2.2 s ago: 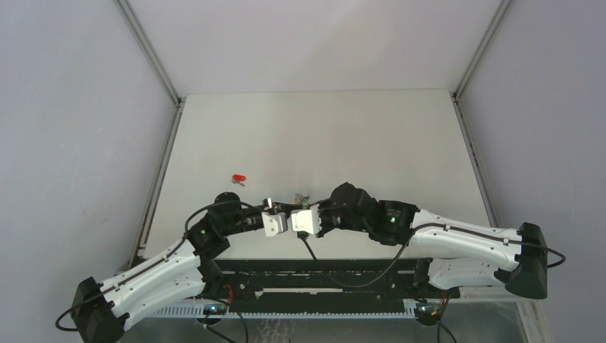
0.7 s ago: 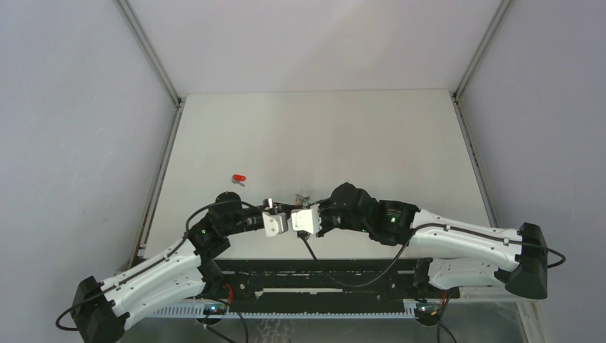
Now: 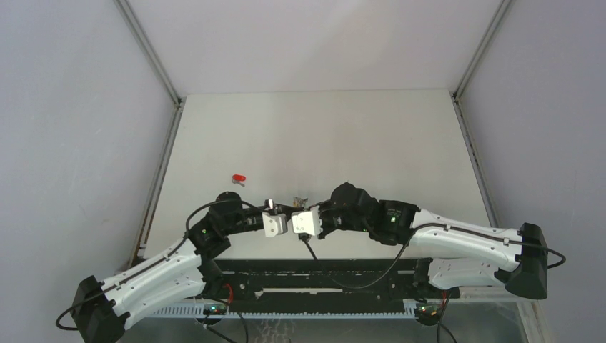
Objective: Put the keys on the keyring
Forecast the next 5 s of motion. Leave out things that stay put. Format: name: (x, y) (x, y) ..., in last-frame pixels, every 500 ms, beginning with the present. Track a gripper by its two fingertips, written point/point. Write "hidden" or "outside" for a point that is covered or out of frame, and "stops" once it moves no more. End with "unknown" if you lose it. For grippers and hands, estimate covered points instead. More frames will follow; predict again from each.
robot's right gripper: (308, 211)/(308, 210) (307, 213)/(307, 212) (306, 208)/(306, 207) (307, 210)/(306, 203) (315, 202)/(316, 193) (313, 205)/(313, 199) (311, 203)/(311, 202) (310, 205)/(310, 205) stops

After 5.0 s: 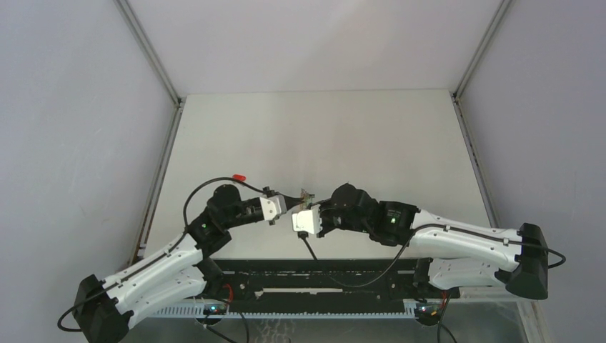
large metal keyring with yellow clasp: (304, 208) (299, 200) (304, 207) (305, 206) (305, 207) (306, 209) (311, 203) (321, 203) (324, 211) stops
key with blue tag: hidden (310, 199) (313, 199) (314, 201) (315, 203) (315, 203) (319, 199) (328, 199) (331, 206) stops
robot's left gripper: (304, 199)/(304, 199) (305, 194)/(305, 194) (304, 193)/(304, 193) (305, 194)/(305, 194) (306, 195)/(306, 195) (306, 197)/(306, 197) (304, 193)/(306, 201) (300, 188)/(304, 197) (311, 191)/(314, 200) (317, 196)/(318, 203) (318, 200)/(319, 205)
robot's right gripper: (309, 208)/(309, 207) (306, 203)/(306, 201) (322, 191)/(324, 180) (312, 195)/(313, 188) (310, 197)/(310, 192) (309, 197)/(309, 196) (315, 190)/(315, 189) (324, 194)/(324, 194) (328, 198)/(328, 197) (325, 200)/(325, 199) (323, 200)/(323, 200)

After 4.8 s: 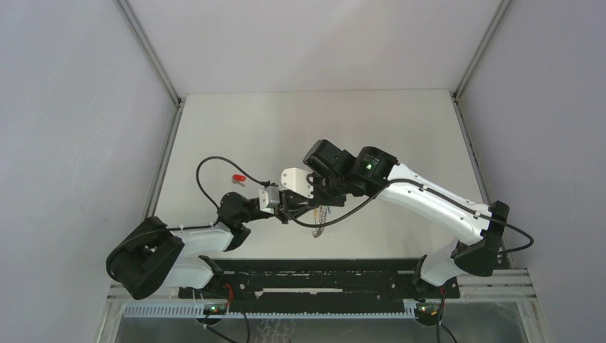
large metal keyring with yellow clasp: (320, 211) (320, 212) (318, 214) (317, 215) (317, 213) (313, 211) stops
key with blue tag: (328, 208) (327, 208) (326, 211) (324, 212) (323, 210) (316, 202) stops
robot's left gripper: (318, 199)/(319, 204) (319, 201)/(319, 206) (319, 203)/(319, 205) (319, 204)/(319, 205) (318, 203)/(318, 203) (312, 198)/(312, 198) stops
robot's right gripper: (324, 200)/(324, 199) (323, 200)/(323, 200) (321, 202)/(321, 202) (320, 204)/(320, 203) (320, 203)/(319, 199) (333, 191)/(335, 180) (319, 193)/(319, 184) (315, 195)/(315, 190) (315, 194)/(315, 194) (310, 198)/(310, 197) (321, 199)/(321, 191)

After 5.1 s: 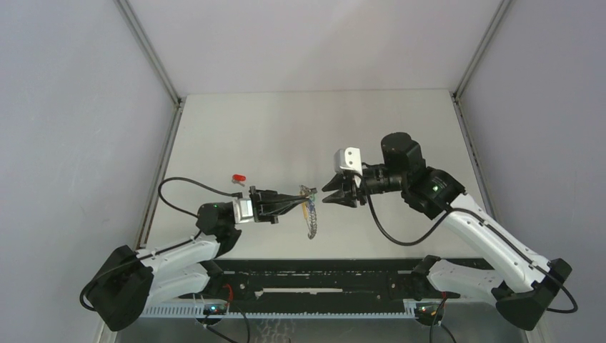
large metal keyring with yellow clasp: (310, 210) (310, 211) (310, 211) (325, 206) (324, 211) (322, 210) (321, 213) (320, 216) (319, 214) (324, 213) (319, 211)
key with blue tag: (312, 205) (312, 206) (312, 206) (326, 202) hidden (329, 208) (328, 209) (326, 211) (324, 211) hidden (323, 208)
key with green tag: (312, 196) (316, 197) (315, 198) hidden (335, 208) hidden hidden hidden (329, 212) hidden hidden
robot's left gripper: (308, 197)/(308, 197) (309, 198)/(309, 198) (309, 198)/(309, 198) (310, 193)/(312, 202) (314, 193)/(316, 202) (317, 195)/(319, 203) (320, 201)/(321, 207) (320, 202)/(321, 205) (322, 203)/(322, 204) (323, 203)/(323, 203) (320, 199)/(320, 199)
robot's right gripper: (322, 200)/(321, 191) (312, 201)/(311, 194) (310, 199)/(310, 198) (325, 193)/(325, 192) (329, 199)/(329, 198) (328, 200)/(328, 199) (325, 201)/(325, 201) (322, 202)/(322, 202) (323, 203)/(323, 203) (324, 203)/(324, 202) (328, 202)/(327, 195)

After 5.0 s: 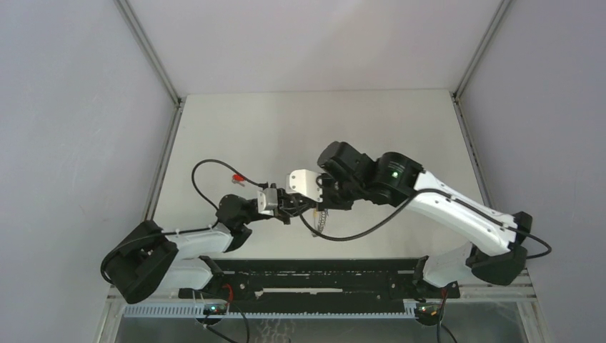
large metal keyring with yellow clasp: (320, 211) (313, 203) (310, 201) (308, 202) (310, 207) (311, 206) (311, 206) (308, 205) (306, 197) (316, 198) (314, 198)
key with blue tag: (324, 209) (317, 199) (314, 197) (313, 198) (312, 199) (313, 199) (314, 200) (314, 202) (315, 194) (322, 191) (319, 188)
robot's left gripper: (321, 201)/(321, 201) (313, 192)/(313, 192) (309, 188)/(309, 188) (306, 188)/(306, 188) (306, 191)/(306, 191) (308, 192)/(308, 192) (309, 193)/(309, 193) (308, 193)/(308, 193) (310, 184)/(310, 184) (310, 180)/(310, 180) (312, 180)/(312, 180)
robot's right gripper: (326, 203)/(325, 196) (333, 195)/(334, 185) (317, 188)/(317, 181) (315, 186)/(315, 186) (312, 186)/(312, 186) (319, 191)/(318, 185) (316, 191)/(316, 189) (316, 192)/(316, 192) (314, 189)/(314, 189) (325, 186)/(325, 181) (324, 179)/(323, 173)

